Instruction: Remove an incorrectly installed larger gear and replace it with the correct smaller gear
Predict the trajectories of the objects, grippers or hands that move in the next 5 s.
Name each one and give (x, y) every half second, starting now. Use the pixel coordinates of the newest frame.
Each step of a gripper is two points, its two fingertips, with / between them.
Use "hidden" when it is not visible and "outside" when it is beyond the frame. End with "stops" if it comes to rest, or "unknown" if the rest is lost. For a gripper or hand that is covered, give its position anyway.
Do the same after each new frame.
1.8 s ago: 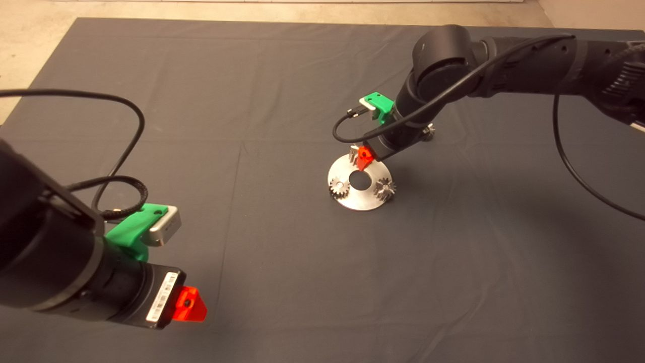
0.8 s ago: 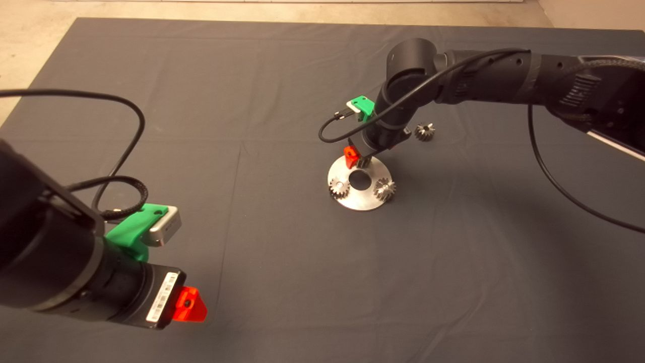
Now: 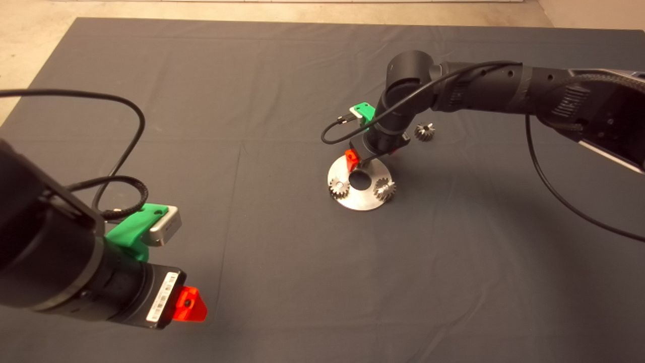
larger metal gear: (361, 158) (361, 158) (361, 158) (361, 158) (361, 158) (361, 158) (361, 158) (361, 158) (361, 158) (361, 158) (363, 141)
robot's right gripper: (352, 170)/(387, 156) (347, 167)/(378, 154) (348, 166)/(377, 155) (350, 163)/(375, 153) (351, 161)/(373, 152) (351, 159)/(369, 152) (351, 159)/(368, 152) (352, 159)/(368, 152) (352, 159)/(368, 152) (352, 158)/(368, 152) (353, 145)/(369, 139)

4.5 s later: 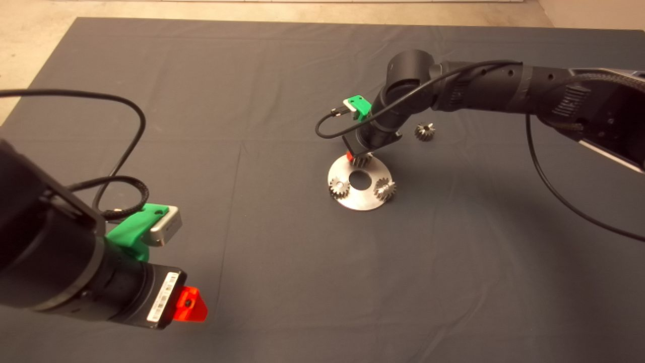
larger metal gear: (361, 158) (364, 139) (368, 131) (410, 133) (440, 138) (444, 150) (441, 161) (439, 169) (437, 172) (435, 175) (434, 178)
robot's right gripper: (352, 158)/(368, 152) (353, 142)/(370, 136) (354, 131)/(371, 124) (400, 134)/(418, 127) (426, 140)/(444, 133) (433, 149)/(451, 141) (431, 160)/(450, 153) (427, 173)/(444, 167) (425, 175)/(442, 169) stops

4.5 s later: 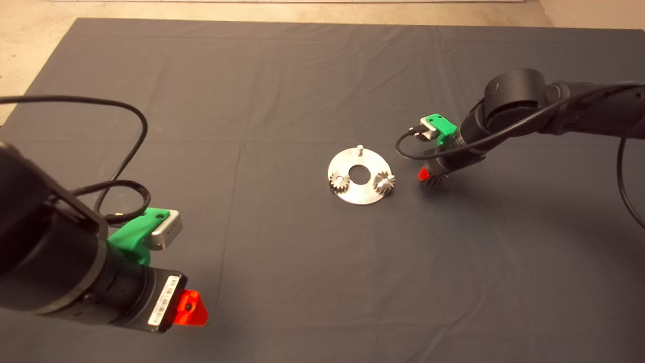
robot's right gripper: (424, 178)/(442, 172) (424, 178)/(442, 172) (422, 179)/(442, 172) (420, 179)/(442, 171) (425, 159)/(452, 151) (433, 145)/(465, 138) (427, 138)/(464, 134) (421, 133)/(457, 131) stops

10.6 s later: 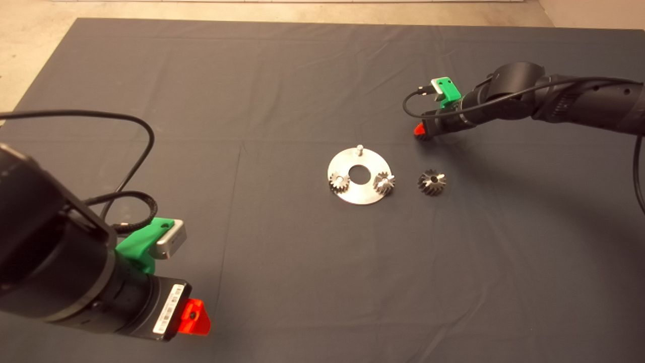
smaller metal gear: (424, 132) (424, 132) (425, 133) (423, 136) (414, 136) (400, 132) (386, 128) (375, 128) (365, 132) (361, 136) (361, 139)
robot's right gripper: (420, 132)/(439, 129) (421, 132)/(437, 129) (422, 132)/(436, 129) (421, 132)/(435, 130) (409, 127)/(423, 123) (392, 121)/(407, 116) (382, 122)/(397, 118) (370, 128)/(385, 124) (359, 131)/(375, 126) (355, 136)/(371, 131) (355, 136)/(371, 131)

